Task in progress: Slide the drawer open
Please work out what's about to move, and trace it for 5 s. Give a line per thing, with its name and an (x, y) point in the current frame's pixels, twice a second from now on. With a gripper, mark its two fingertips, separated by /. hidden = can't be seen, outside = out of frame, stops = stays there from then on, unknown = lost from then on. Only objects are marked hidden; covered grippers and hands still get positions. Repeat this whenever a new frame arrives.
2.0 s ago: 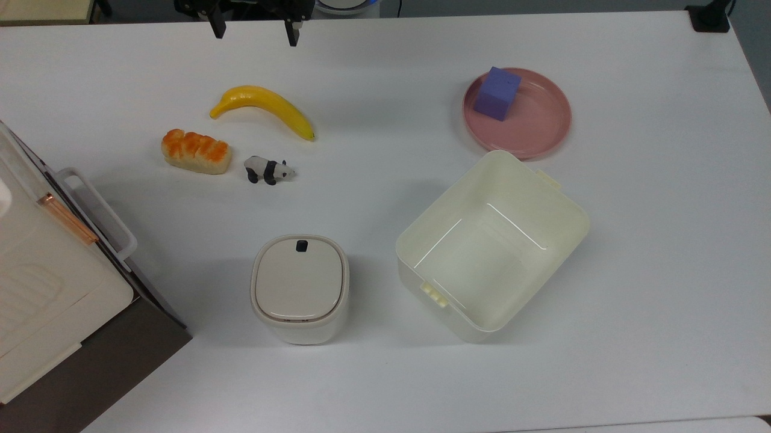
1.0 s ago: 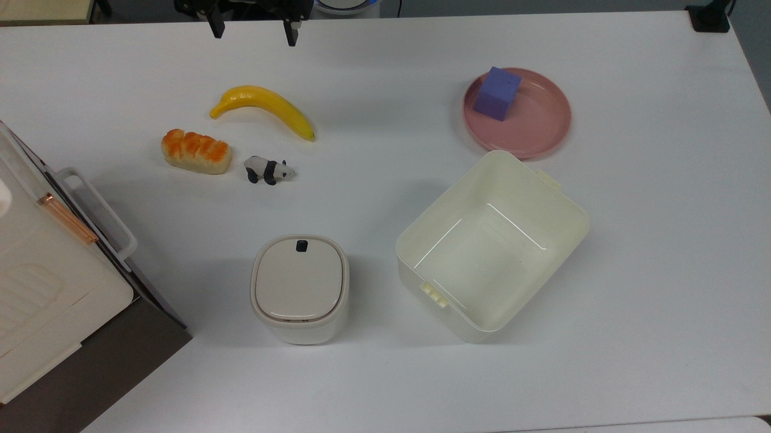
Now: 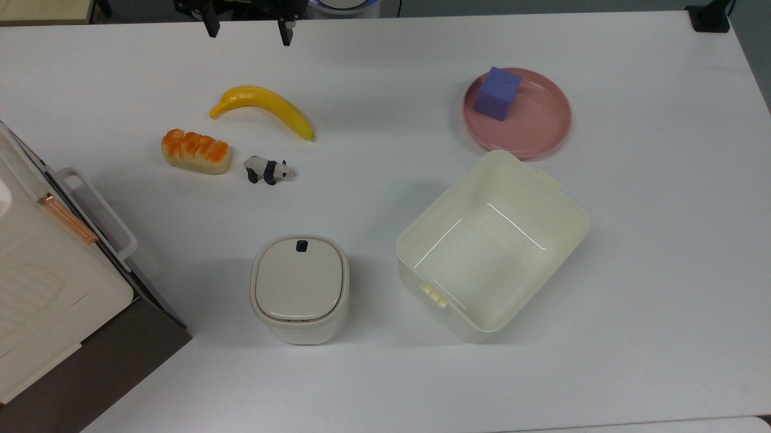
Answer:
wooden drawer with white handle: (51, 250) (51, 250) (51, 250) (51, 250) (51, 250) (51, 250) (51, 250) (51, 250) (56, 247) (63, 242) (73, 235)
gripper: (218, 34)/(284, 42) (216, 35)/(283, 40) (170, 38)/(238, 29) (103, 76)/(173, 67) (86, 144)/(153, 136) (86, 169)/(150, 159) (65, 177)/(132, 169) (85, 198)/(147, 188) (98, 207)/(161, 198) (116, 213)/(179, 205) (125, 212)/(187, 206)

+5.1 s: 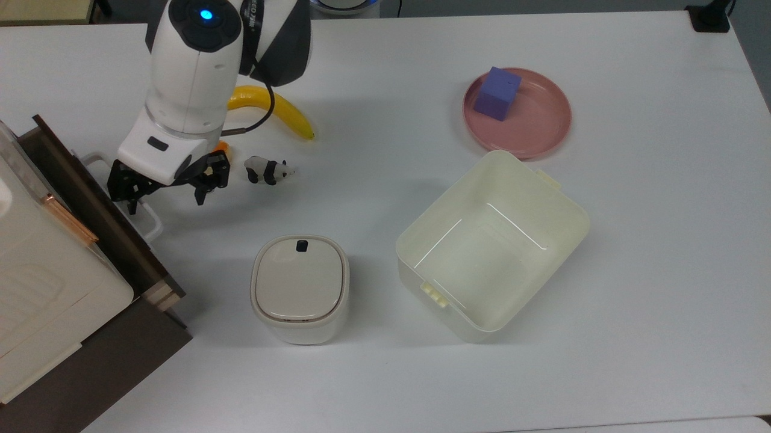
wooden drawer with white handle: (76, 233) (95, 220) (109, 210) (116, 204) stops
gripper: (133, 210)/(195, 203) (154, 203)/(214, 195) (177, 191)/(234, 180) (186, 187)/(245, 177) (173, 152)/(238, 146) (187, 50)/(255, 50) (203, 23)/(269, 32) (204, 18)/(270, 30) (194, 14)/(262, 23) outside (215, 8)/(281, 13)

